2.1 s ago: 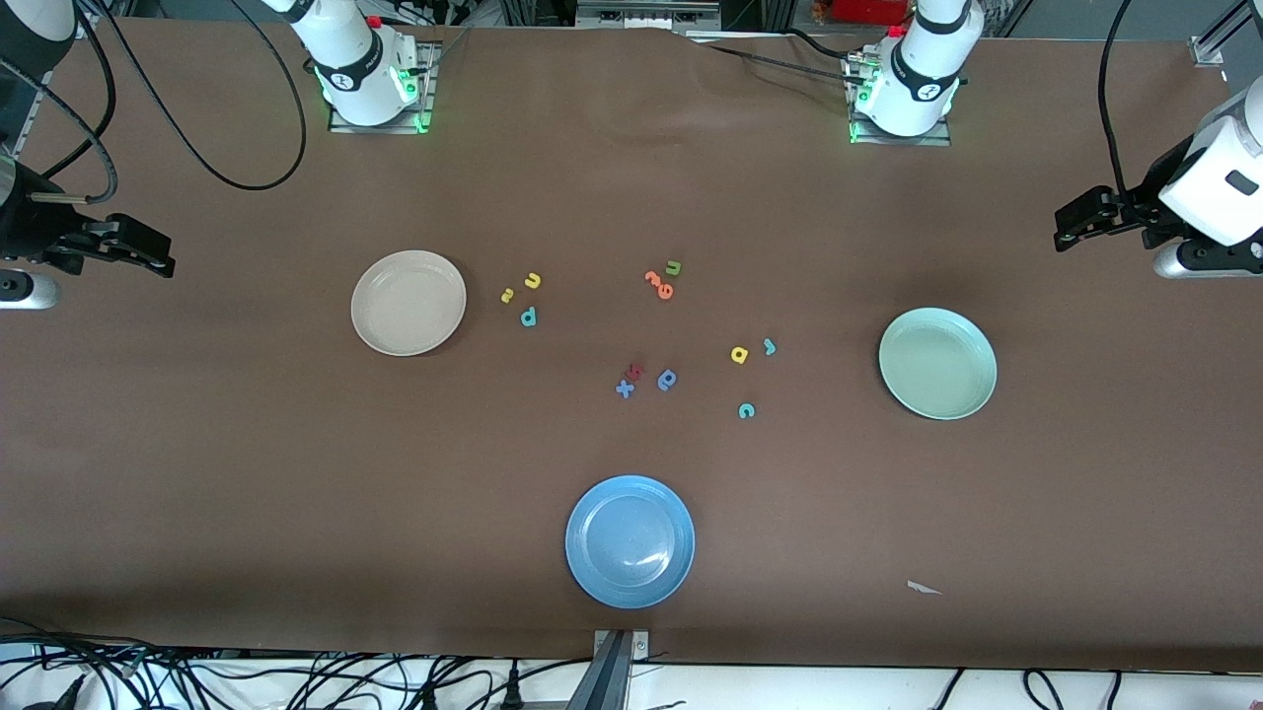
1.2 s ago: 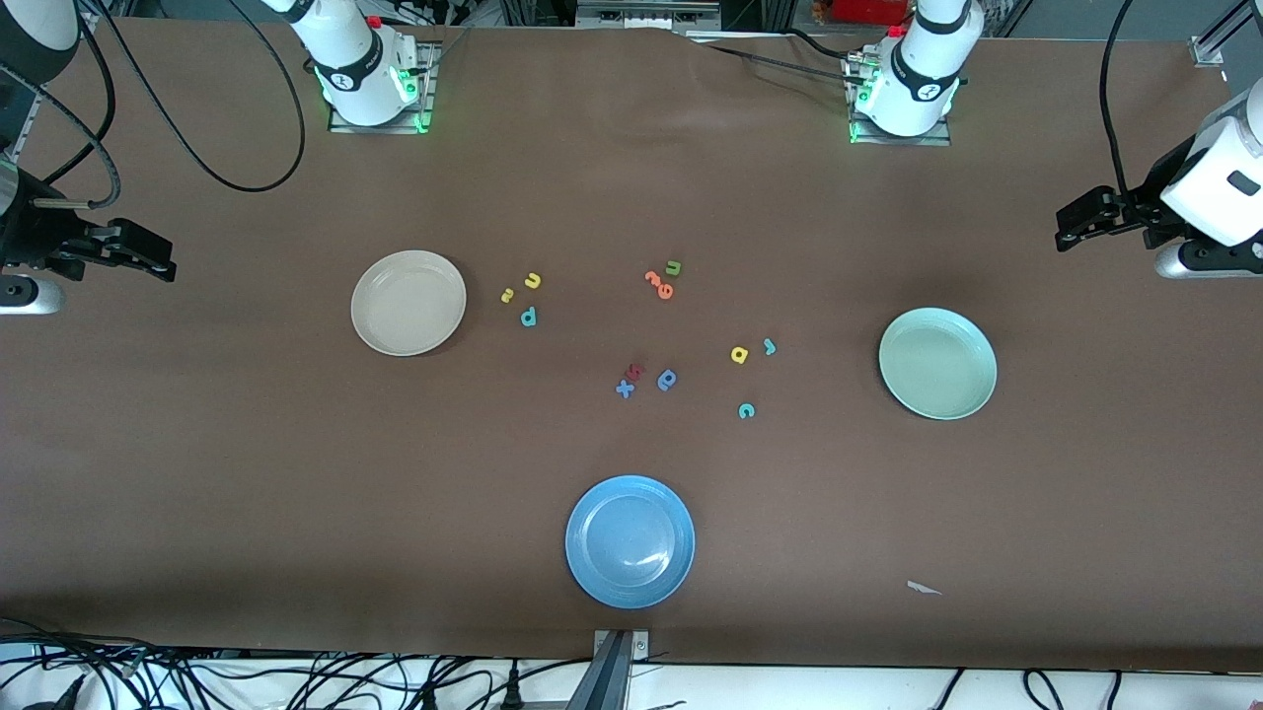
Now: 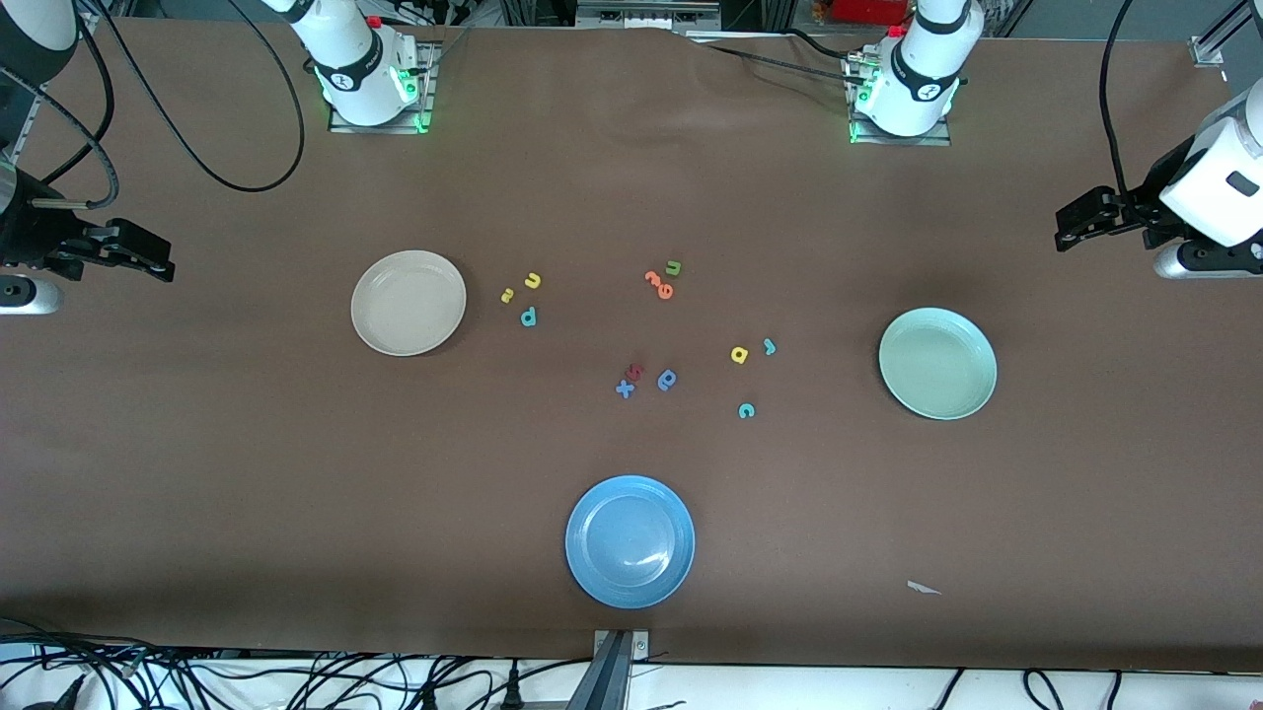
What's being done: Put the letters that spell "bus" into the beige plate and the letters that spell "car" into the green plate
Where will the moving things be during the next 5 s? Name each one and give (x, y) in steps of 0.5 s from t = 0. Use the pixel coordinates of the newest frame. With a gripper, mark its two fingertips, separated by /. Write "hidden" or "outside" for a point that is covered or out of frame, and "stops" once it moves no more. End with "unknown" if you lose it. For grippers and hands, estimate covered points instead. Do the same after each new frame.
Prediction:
robot's right gripper: (86, 273)/(169, 274) (85, 273)/(168, 275) (85, 274)/(167, 275) (84, 274)/(167, 275) (83, 274)/(166, 275) (83, 274)/(166, 276) (83, 274)/(166, 276) (82, 274)/(165, 276) (106, 285)/(186, 286) (164, 306)/(240, 301) (194, 326)/(266, 314)

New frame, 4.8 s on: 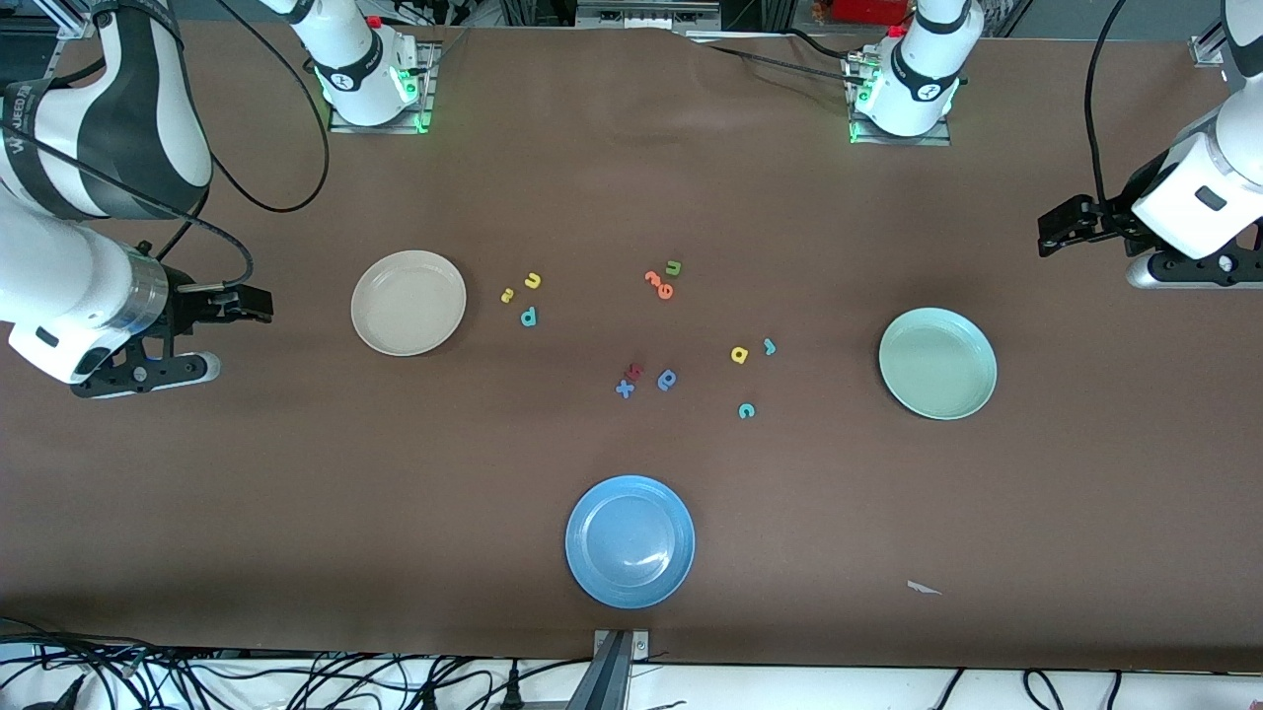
robot's left gripper: (1042, 249)/(1122, 248) (1023, 272)/(1100, 272) (920, 324)/(987, 333) (791, 374)/(849, 385) (751, 412)/(805, 419) (732, 418)/(785, 419) (724, 418)/(774, 417) (721, 413)/(762, 412) (724, 411)/(758, 410) stops
robot's right gripper: (194, 326)/(265, 315) (258, 324)/(326, 320) (390, 334)/(451, 334) (425, 336)/(476, 335) (475, 321)/(523, 323) (488, 314)/(534, 316) (479, 303)/(524, 305) (480, 294)/(524, 296) (489, 290)/(524, 291) (499, 292)/(515, 292) (504, 292)/(508, 292)

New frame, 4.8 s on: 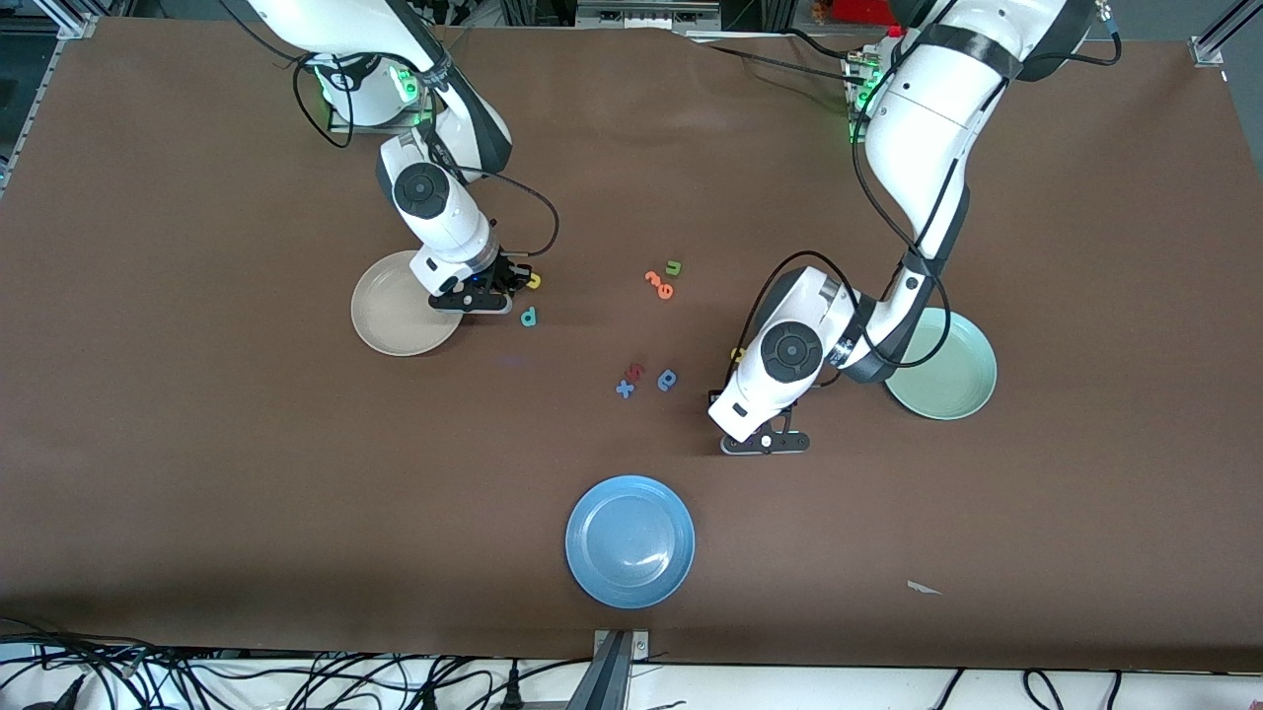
robot's left gripper: (732, 409)/(753, 409) (734, 409)/(751, 409) (741, 407)/(756, 407) (796, 394)/(812, 395) (864, 379)/(880, 382) (916, 354)/(932, 357) (913, 343)/(946, 350) (823, 338)/(877, 346) (732, 340)/(783, 343) (717, 355)/(767, 360) (711, 350)/(758, 356)
robot's right gripper: (505, 292)/(510, 292) (461, 290)/(466, 289) (402, 291)/(406, 291) (404, 294)/(424, 291) (395, 297)/(444, 293) (490, 295)/(537, 298) (507, 301)/(552, 304) (509, 306)/(545, 305) (508, 311)/(543, 308) (513, 314)/(535, 312) (521, 314)/(526, 314)

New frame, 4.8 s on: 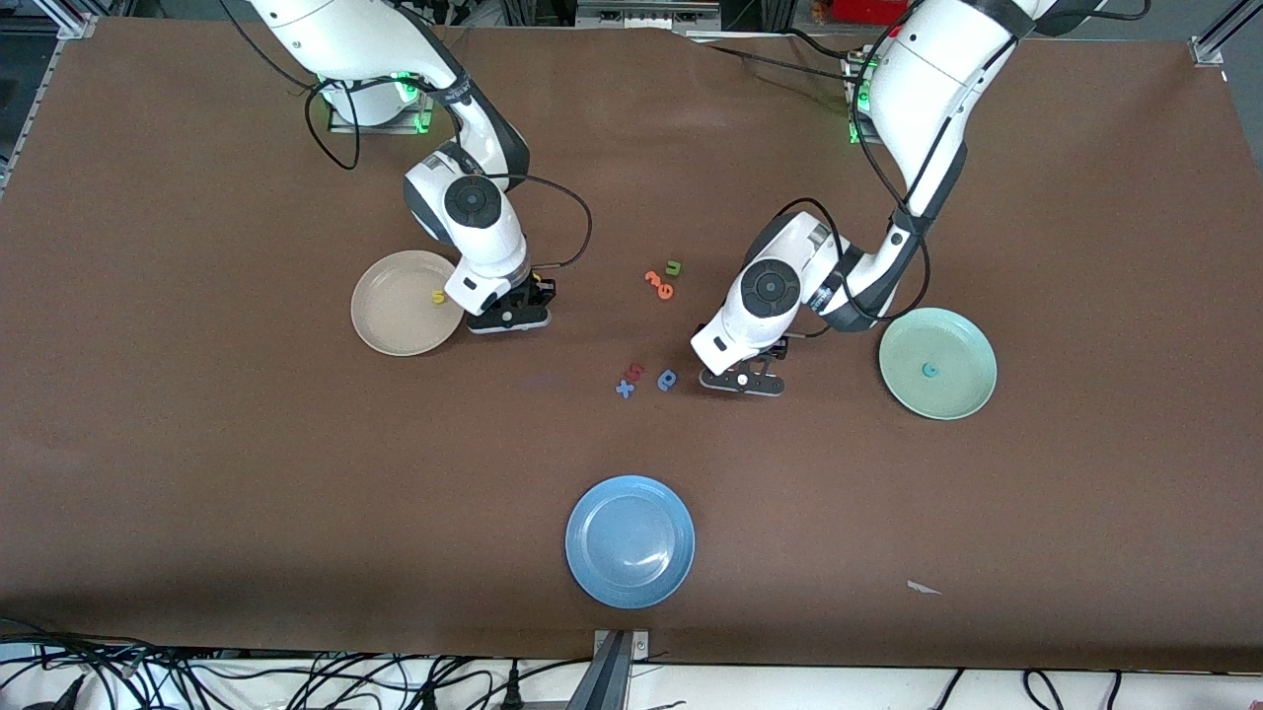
robot's left gripper: (709, 349)/(758, 355) (716, 351)/(758, 357) (721, 354)/(751, 358) (724, 355)/(746, 358) (727, 356)/(742, 358) (742, 354)/(757, 356) (826, 366)/(843, 370) (915, 369)/(931, 375) (904, 359)/(946, 376) (806, 350)/(861, 351) (766, 350)/(815, 342)
robot's right gripper: (519, 315)/(529, 313) (521, 315)/(525, 314) (481, 316)/(486, 316) (396, 312)/(401, 311) (393, 293)/(398, 293) (386, 292)/(423, 289) (469, 275)/(519, 274) (505, 272)/(552, 271) (504, 271)/(549, 271) (500, 280)/(544, 278) (514, 283)/(533, 282)

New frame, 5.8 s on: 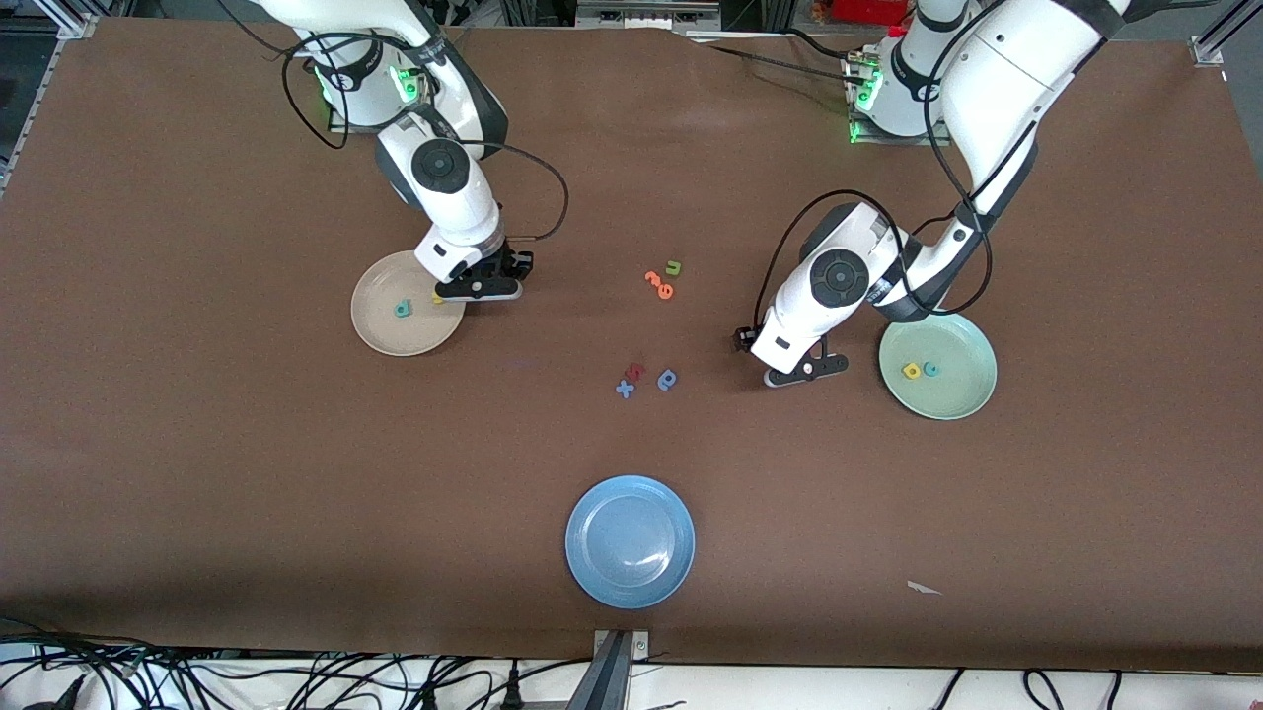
robot's left gripper: (746, 346)/(784, 338) (750, 345)/(778, 339) (755, 345)/(774, 341) (761, 345)/(771, 343) (763, 344)/(769, 343) (764, 344)/(769, 343) (812, 349)/(818, 349) (904, 360)/(911, 361) (920, 359)/(949, 364) (953, 363)/(1013, 369) (1015, 354)/(1082, 354)
robot's right gripper: (494, 286)/(510, 285) (415, 291)/(432, 289) (397, 284)/(432, 281) (356, 297)/(411, 296) (263, 302)/(330, 298) (162, 277)/(239, 271) (143, 273)/(221, 268) (139, 273)/(219, 269) (121, 273)/(205, 269) (121, 279)/(205, 275) (129, 280)/(212, 275)

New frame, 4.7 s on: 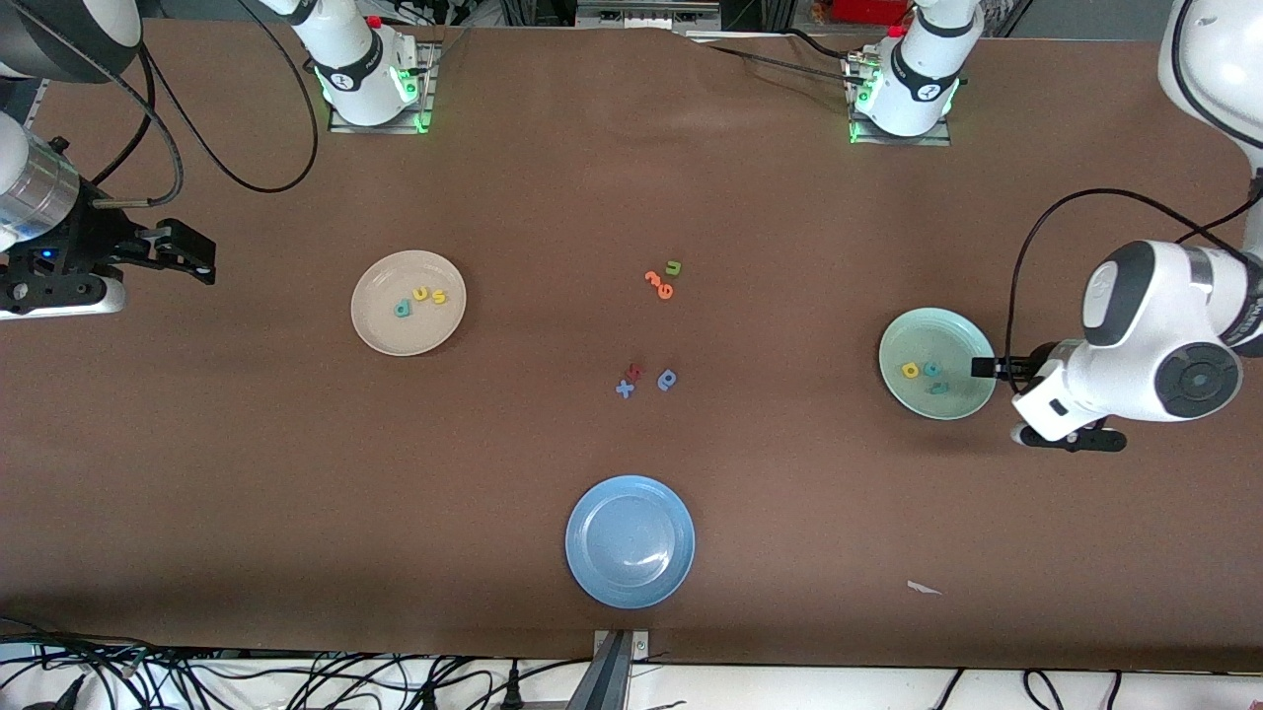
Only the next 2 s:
robot's left gripper: (980, 366)/(1040, 369) (1027, 335)/(1100, 333) (1061, 287)/(1142, 284) (1042, 291)/(1118, 290) (1047, 290)/(1123, 290)
robot's right gripper: (125, 282)/(208, 277) (150, 275)/(230, 267) stops

